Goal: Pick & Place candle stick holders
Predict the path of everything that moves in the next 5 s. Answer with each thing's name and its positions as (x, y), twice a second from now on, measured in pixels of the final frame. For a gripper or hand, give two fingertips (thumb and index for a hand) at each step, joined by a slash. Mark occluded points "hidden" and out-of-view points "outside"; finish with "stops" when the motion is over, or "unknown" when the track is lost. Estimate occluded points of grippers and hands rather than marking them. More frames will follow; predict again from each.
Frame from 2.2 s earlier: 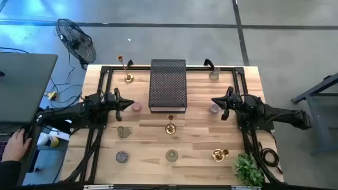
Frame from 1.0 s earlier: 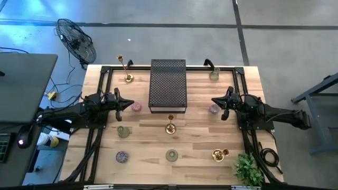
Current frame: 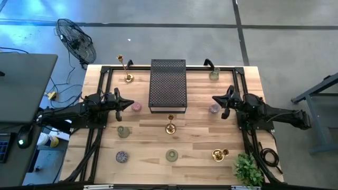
robot's left gripper: (134, 102)/(134, 102) (133, 99)/(133, 99) (132, 96)/(132, 96) stops
robot's right gripper: (212, 97)/(212, 97) (221, 82)/(221, 82) (216, 78)/(216, 78) (214, 70)/(217, 70) (214, 69)/(222, 69) (212, 70)/(221, 70) (213, 71)/(219, 70) (214, 72)/(218, 71) (196, 57)/(201, 55) (176, 54)/(180, 51) (168, 58)/(172, 54)

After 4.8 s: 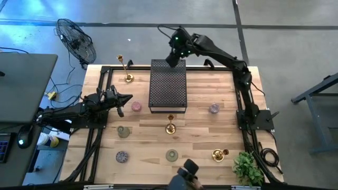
hand on the right: (190, 184)/(195, 179) (186, 181)/(191, 177) (185, 180)/(191, 176) (185, 179)/(191, 175) (184, 178)/(190, 174) (184, 177)/(190, 173) (182, 176)/(187, 172) outside outside outside outside
robot's left gripper: (132, 96)/(132, 96) (132, 96)/(132, 96) (132, 96)/(132, 96) (132, 96)/(132, 96) (132, 96)/(132, 96) (132, 96)/(132, 96) (132, 96)/(132, 96) (132, 94)/(132, 95) (126, 79)/(126, 79) (122, 67)/(126, 68) (124, 62)/(129, 63)
robot's right gripper: (170, 57)/(174, 53) (168, 59)/(171, 55) (168, 60)/(171, 55) (168, 61)/(171, 57) (168, 60)/(171, 56) (167, 60)/(171, 54) (165, 55)/(169, 49) (172, 67)/(172, 67) (188, 74)/(189, 74) (190, 76)/(190, 76) (190, 76)/(190, 76)

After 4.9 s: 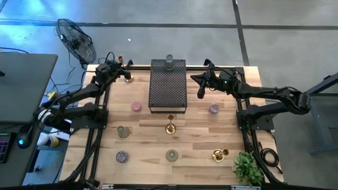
tall gold candlestick holder: (125, 70) (127, 70) (137, 63) (146, 56) (153, 51) stops
robot's left gripper: (124, 62)/(129, 64) (127, 59)/(127, 59) (128, 42)/(128, 43) (151, 40)/(151, 40) (157, 41)/(157, 42) (159, 42)/(159, 43) (158, 41)/(159, 42) (158, 42)/(159, 43) (158, 42)/(159, 44) (154, 42)/(157, 47) (147, 52)/(149, 57)

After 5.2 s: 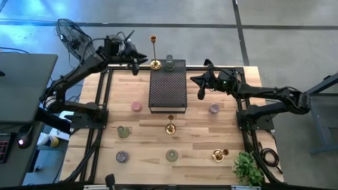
robot's left gripper: (147, 58)/(148, 61) (149, 77)/(149, 77) (148, 78)/(148, 78) (148, 78)/(148, 78) (148, 78)/(148, 78) (148, 78)/(148, 78) (148, 78)/(148, 78) (148, 78)/(148, 78) (148, 78)/(148, 78) (148, 78)/(148, 78) (146, 81)/(146, 81)
robot's right gripper: (190, 78)/(190, 78) (188, 76)/(188, 76) (175, 69)/(175, 69) (172, 67)/(172, 67) (173, 65)/(173, 65) (173, 64)/(173, 64) (175, 65)/(175, 65) (173, 67)/(173, 67) (172, 67)/(172, 67) (180, 66)/(180, 66) (195, 89)/(195, 89)

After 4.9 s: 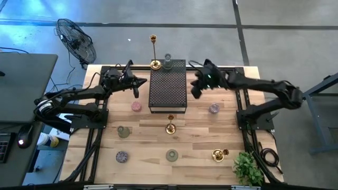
round purple candle tin: (214, 108) hidden hidden hidden hidden hidden (201, 83) (187, 62) (183, 64) (181, 65) (181, 65)
robot's left gripper: (147, 80)/(147, 80) (145, 85)/(145, 85) stops
robot's right gripper: (191, 85)/(191, 85) (212, 105)/(215, 103) (209, 111)/(218, 106) (210, 110)/(219, 105) (209, 112)/(218, 107) (208, 110)/(216, 106) (197, 83)/(204, 78) (182, 68)/(187, 62) (181, 68)/(186, 62) (182, 68)/(187, 62) (185, 74)/(185, 73)

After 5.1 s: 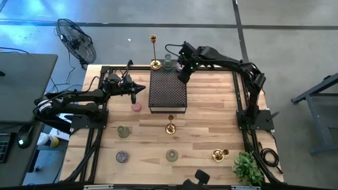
shorter gold candlestick holder: (171, 125) (171, 125) (171, 125) (171, 125) (171, 125) (171, 125) (171, 125) (171, 126) (163, 117) (158, 98) (155, 76)
robot's left gripper: (146, 87)/(146, 87) (146, 87)/(146, 87) (146, 87)/(146, 87) (146, 87)/(146, 87) (147, 99)/(147, 99) (159, 112)/(160, 115) (173, 115)/(174, 123) (175, 120)/(175, 122) (169, 116)/(169, 116) (156, 78)/(156, 79) (155, 60)/(155, 60)
robot's right gripper: (183, 72)/(184, 72) (182, 69)/(182, 68) (186, 64)/(186, 64) (195, 81)/(195, 81) (198, 86)/(198, 86) stops

